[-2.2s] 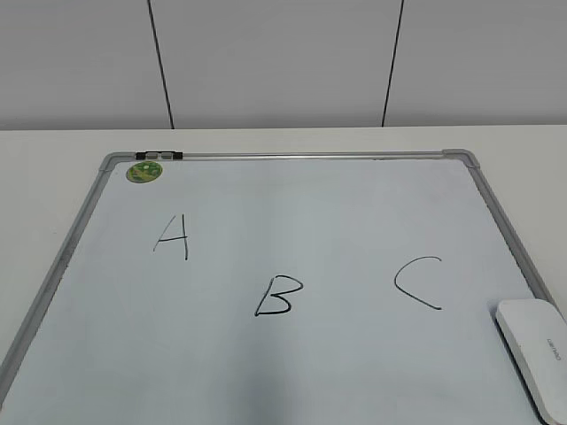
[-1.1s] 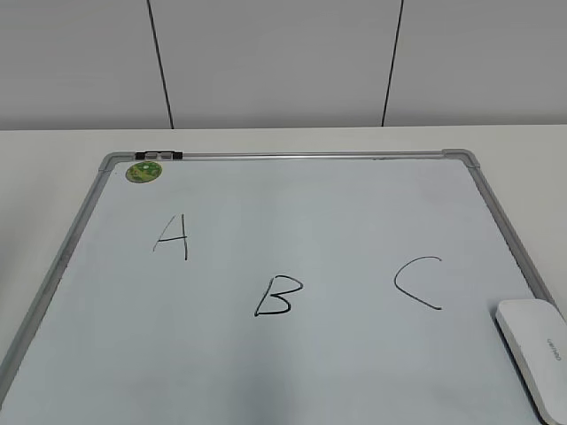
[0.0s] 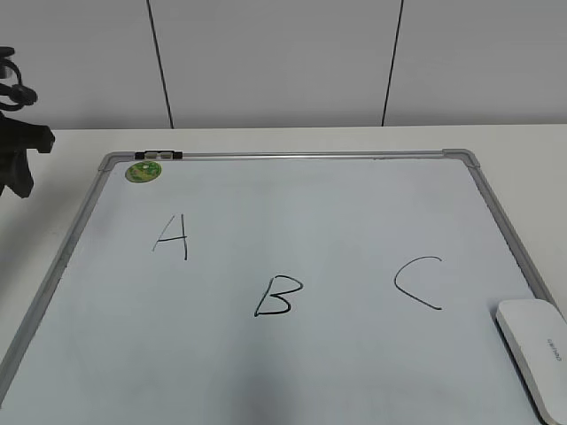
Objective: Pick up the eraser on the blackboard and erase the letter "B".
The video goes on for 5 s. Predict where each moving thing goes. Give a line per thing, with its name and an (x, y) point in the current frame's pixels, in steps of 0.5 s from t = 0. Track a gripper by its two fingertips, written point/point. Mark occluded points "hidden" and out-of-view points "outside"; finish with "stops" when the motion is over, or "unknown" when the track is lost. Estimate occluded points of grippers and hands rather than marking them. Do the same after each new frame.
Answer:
robot's left gripper: (46, 171)/(69, 172) (71, 198)/(91, 198) (81, 228)/(100, 229) (83, 238)/(102, 239) (96, 238)/(98, 238) stops
robot's right gripper: outside outside outside outside outside outside outside (560, 369)/outside (525, 344)/outside (519, 358)/outside (514, 366)/outside

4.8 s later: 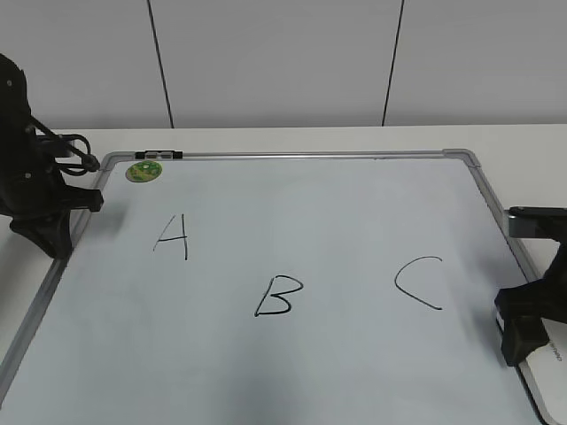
white board eraser: (546, 359) (545, 359) (534, 353) (440, 286) (356, 265) (326, 274) (314, 278) (279, 294) (246, 317) (285, 259) (362, 171)
robot's right gripper: (514, 360)/outside (522, 366)/outside (510, 360)/(565, 363) (409, 283)/(453, 278) (323, 264)/(361, 252) (296, 282)/(333, 266) (289, 287)/(325, 268) (262, 293)/(298, 273) (207, 326)/(246, 301) (173, 297)/(217, 274) (327, 166)/(367, 155)

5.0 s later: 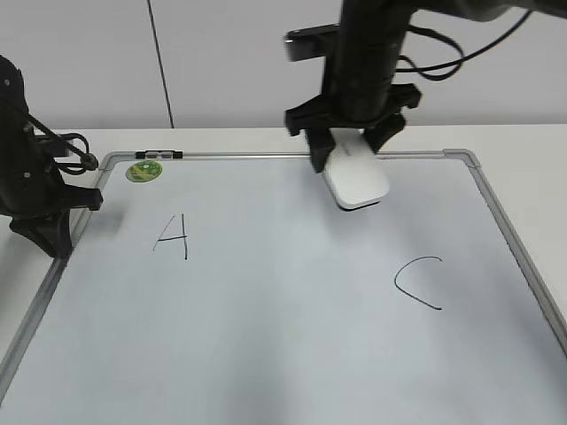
white board eraser: (351, 169) (482, 191) (511, 212) (503, 234) (500, 241) (499, 240) (498, 238) (497, 237) stops
robot's left gripper: (101, 237)/(103, 237) (101, 237)/(103, 237) (101, 237)/(103, 237) (101, 237)/(103, 237) (101, 237)/(103, 237) (101, 237)/(103, 237) (101, 237)/(103, 237) (101, 237)/(103, 237) (101, 236)/(104, 236) (74, 191)/(112, 192) (51, 158)/(94, 159)
robot's right gripper: (312, 168)/(351, 157) (450, 194)/(494, 189) (487, 207)/(531, 205) (475, 236)/(516, 236) (473, 243)/(514, 242) (473, 242)/(514, 242) (473, 237)/(514, 236) (466, 235)/(510, 235) (463, 212)/(514, 211) (467, 191)/(517, 191) (488, 157)/(533, 158)

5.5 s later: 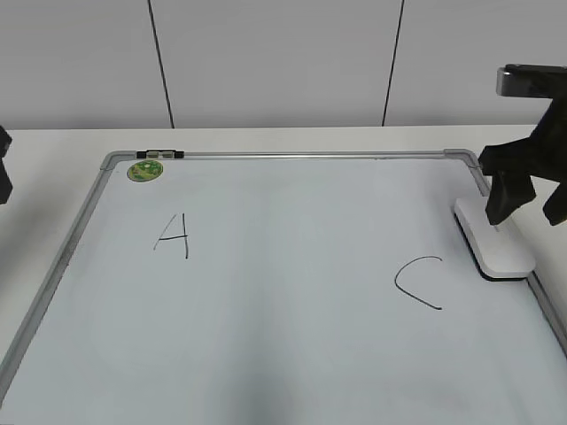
robot's left gripper: outside/(50, 171) outside outside outside outside outside outside outside outside stops
robot's right gripper: (494, 215)/(544, 214) (504, 244)/(557, 243) outside outside outside outside outside outside outside stops

